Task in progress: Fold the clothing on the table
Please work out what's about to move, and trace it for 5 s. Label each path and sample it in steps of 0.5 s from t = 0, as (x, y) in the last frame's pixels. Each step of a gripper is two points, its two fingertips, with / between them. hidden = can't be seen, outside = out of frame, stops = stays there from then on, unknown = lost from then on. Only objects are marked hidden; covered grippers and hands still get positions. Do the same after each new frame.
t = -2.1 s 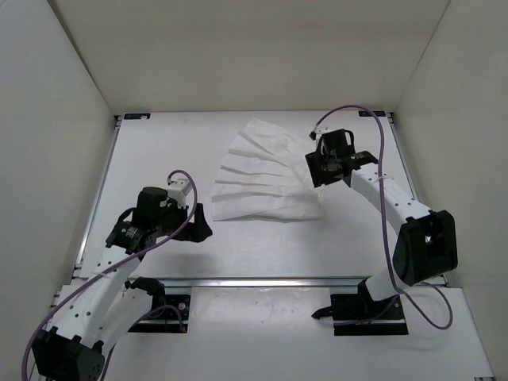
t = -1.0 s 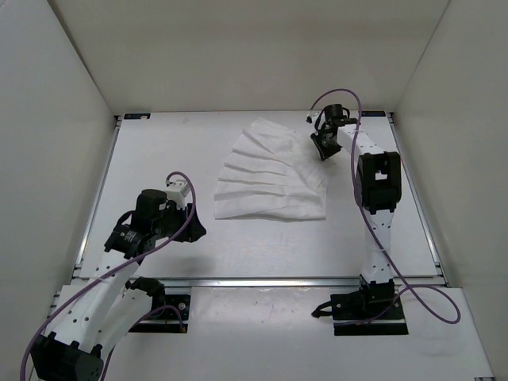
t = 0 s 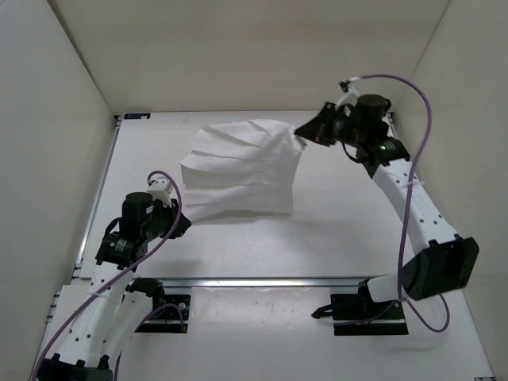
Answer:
white pleated skirt: (242, 169) (252, 185) (256, 197) (259, 195) (261, 191) (260, 199) stops
robot's left gripper: (186, 222)/(191, 223) (206, 224)/(217, 226) (217, 244)/(231, 242) (228, 221)/(233, 220) (197, 149)/(200, 148) (199, 201)/(219, 199) (200, 226)/(220, 224) (202, 228)/(221, 226) (207, 234)/(227, 232) (209, 247)/(226, 245) (218, 238)/(218, 238)
robot's right gripper: (293, 133)/(293, 133) (311, 213)/(311, 213) (309, 193)/(309, 193) (312, 192)/(312, 192) (313, 202)/(313, 202) (308, 233)/(315, 235) (304, 241)/(312, 240) (300, 248)/(305, 248) (300, 247)/(300, 247) (300, 240)/(300, 240) (301, 235)/(301, 235)

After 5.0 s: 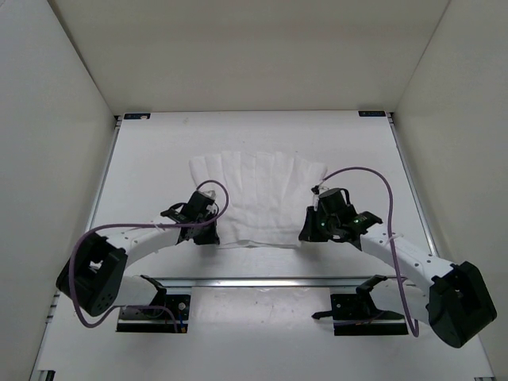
white pleated skirt: (258, 198) (247, 153) (241, 185) (243, 168) (247, 145) (247, 175) (247, 175) (249, 177) (256, 187) (260, 209) (260, 208)
robot's left gripper: (218, 241)/(218, 241) (190, 118)/(190, 118) (187, 150)/(187, 150) (201, 114)/(201, 114) (196, 203)/(215, 202) (191, 234)/(214, 231) (196, 225)/(213, 220) (213, 218)/(213, 218) (208, 218)/(208, 218) (209, 236)/(209, 236) (206, 219)/(206, 219)
robot's right gripper: (300, 237)/(301, 237) (296, 152)/(296, 152) (301, 164)/(301, 164) (279, 116)/(280, 116) (294, 197)/(299, 198) (296, 212)/(305, 213) (294, 213)/(302, 214) (296, 214)/(298, 214) (303, 213)/(303, 213) (318, 249)/(318, 249) (314, 235)/(314, 235)

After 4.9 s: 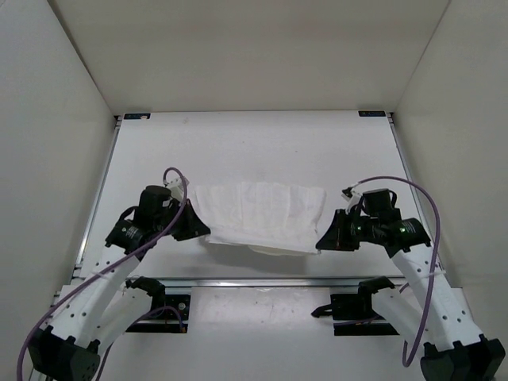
white pleated skirt: (260, 217) (258, 189) (256, 193) (251, 216) (249, 215) (248, 214) (248, 213) (244, 205) (248, 208) (258, 217) (256, 185)
robot's left gripper: (208, 230)/(208, 230) (210, 194)/(210, 194) (210, 213)/(210, 213) (202, 206)/(202, 206) (211, 194)/(211, 194) (213, 196)/(213, 196) (214, 196)/(214, 196) (211, 197)/(211, 197) (208, 196)/(208, 196) (205, 222)/(205, 222) (200, 153)/(200, 153)
robot's right gripper: (318, 246)/(318, 246) (314, 206)/(314, 206) (320, 217)/(320, 217) (319, 215)/(319, 215) (263, 229)/(267, 225) (252, 268)/(256, 252) (242, 281)/(243, 263) (239, 258)/(239, 258) (283, 214)/(283, 214) (310, 225)/(310, 224) (304, 167)/(304, 167)

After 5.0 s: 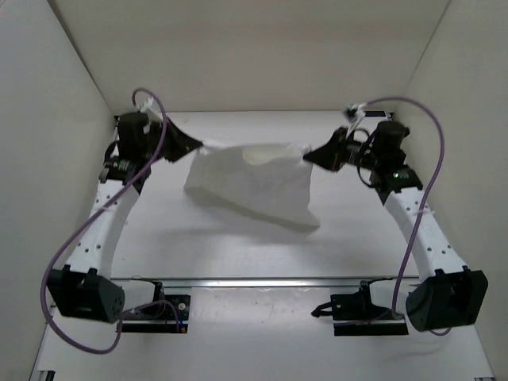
white pleated skirt: (256, 183) (256, 196) (258, 209) (247, 190) (242, 200) (247, 167) (259, 216) (264, 220) (279, 211) stops
robot's left gripper: (200, 142)/(200, 142) (205, 199)/(205, 199) (204, 217)/(204, 217) (188, 154)/(188, 154) (197, 136)/(197, 136) (199, 162)/(199, 162) (205, 231)/(205, 231) (211, 232)/(211, 232) (214, 167)/(228, 156) (211, 195)/(226, 187) (210, 221)/(227, 213)
robot's right gripper: (305, 156)/(306, 156) (300, 190)/(300, 190) (307, 215)/(307, 215) (314, 170)/(314, 169) (298, 143)/(298, 143) (305, 155)/(305, 155) (303, 235)/(303, 234) (312, 239)/(312, 239) (324, 197)/(329, 200) (329, 195)/(342, 202) (320, 226)/(333, 237)

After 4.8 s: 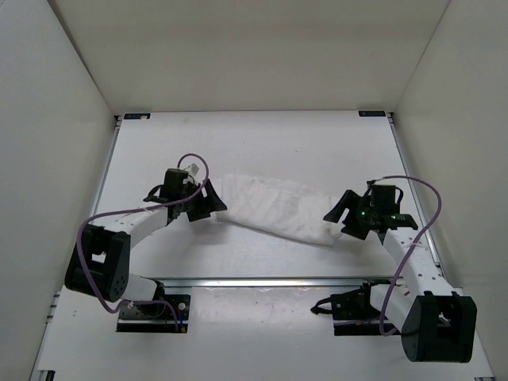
white pleated skirt: (282, 209) (279, 210) (275, 213) (268, 218) (267, 214) (265, 207) (255, 207) (249, 208) (247, 207) (246, 206) (241, 207)
robot's left gripper: (210, 214)/(226, 206) (223, 218)/(226, 217) (217, 232)/(217, 232) (214, 238)/(214, 238) (220, 242)/(220, 242) (233, 228)/(233, 228) (232, 224)/(232, 224) (231, 226)/(231, 226) (230, 225)/(230, 225) (229, 225)/(229, 225) (227, 230)/(227, 230)
robot's right gripper: (325, 218)/(339, 227) (318, 232)/(331, 243) (323, 230)/(335, 241) (319, 235)/(327, 242) (328, 224)/(328, 224) (298, 184)/(298, 184) (248, 205)/(248, 205) (230, 203)/(230, 203) (231, 206)/(233, 206) (258, 203)/(258, 203) (246, 217)/(246, 217)

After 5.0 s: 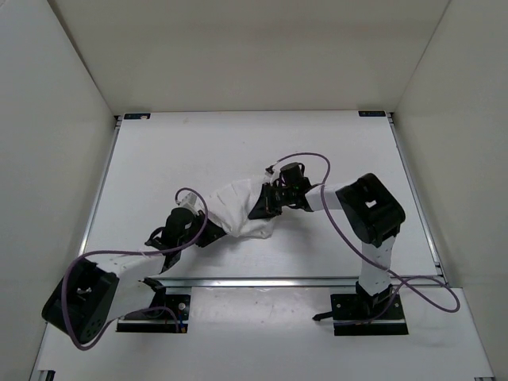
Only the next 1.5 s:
robot's left gripper: (226, 231)/(226, 231) (214, 233)/(226, 227) (206, 217)/(215, 213) (199, 223)/(219, 221)
robot's right gripper: (249, 216)/(249, 216) (249, 209)/(249, 209) (239, 213)/(239, 213) (282, 207)/(282, 207)

